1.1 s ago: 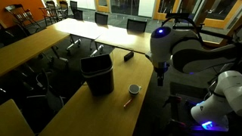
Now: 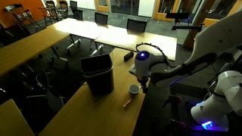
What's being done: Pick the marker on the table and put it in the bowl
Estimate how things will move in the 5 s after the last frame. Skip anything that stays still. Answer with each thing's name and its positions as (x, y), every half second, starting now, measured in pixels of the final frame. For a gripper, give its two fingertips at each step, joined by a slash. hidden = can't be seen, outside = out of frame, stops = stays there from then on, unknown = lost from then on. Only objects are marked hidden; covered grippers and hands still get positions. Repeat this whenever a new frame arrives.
red marker: (128, 103) (128, 103) (128, 103) (128, 103) (128, 103) (128, 103) (128, 103) (128, 103) hidden hidden (138, 83)
gripper: (141, 82)/(144, 92) (137, 87)/(142, 95) (137, 87)/(142, 95) (130, 90)/(135, 98) (127, 95)/(132, 101) (125, 99)/(131, 104) (125, 101)/(130, 106) (126, 103)/(127, 105) (125, 100)/(126, 102) (129, 93)/(131, 94) (136, 85)/(137, 86)

